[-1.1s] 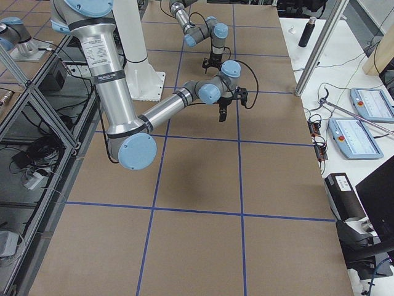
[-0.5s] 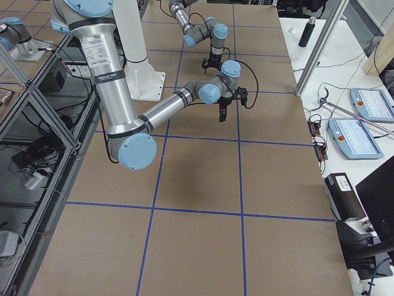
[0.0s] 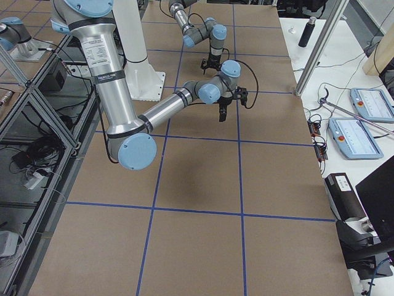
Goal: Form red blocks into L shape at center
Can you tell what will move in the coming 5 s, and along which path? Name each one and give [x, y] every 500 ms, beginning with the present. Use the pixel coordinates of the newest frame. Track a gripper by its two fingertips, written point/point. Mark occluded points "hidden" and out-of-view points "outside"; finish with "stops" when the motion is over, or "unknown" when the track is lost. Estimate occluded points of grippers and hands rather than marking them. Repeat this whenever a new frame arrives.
robot's left gripper: [204, 73]/[217, 76] [203, 73]/[216, 77] [203, 74]/[215, 77] [203, 74]/[216, 77] [204, 70]/[216, 74] [205, 55]/[217, 58] [213, 30]/[223, 34] [219, 9]/[225, 14] outside/[229, 3] outside outside
robot's right gripper: [221, 107]/[221, 121] [221, 107]/[221, 120] [221, 107]/[221, 121] [221, 107]/[221, 121] [221, 108]/[221, 121] [222, 109]/[222, 123] [231, 120]/[231, 135] [234, 137]/[235, 154] [239, 145]/[243, 163] [245, 150]/[250, 169] [244, 152]/[249, 172]

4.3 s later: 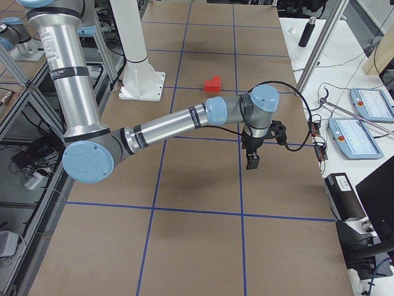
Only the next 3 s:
robot's right gripper: [244, 149]/[248, 167] [245, 151]/[250, 170] [243, 155]/[247, 174] [234, 165]/[238, 185] [235, 162]/[237, 182] stops

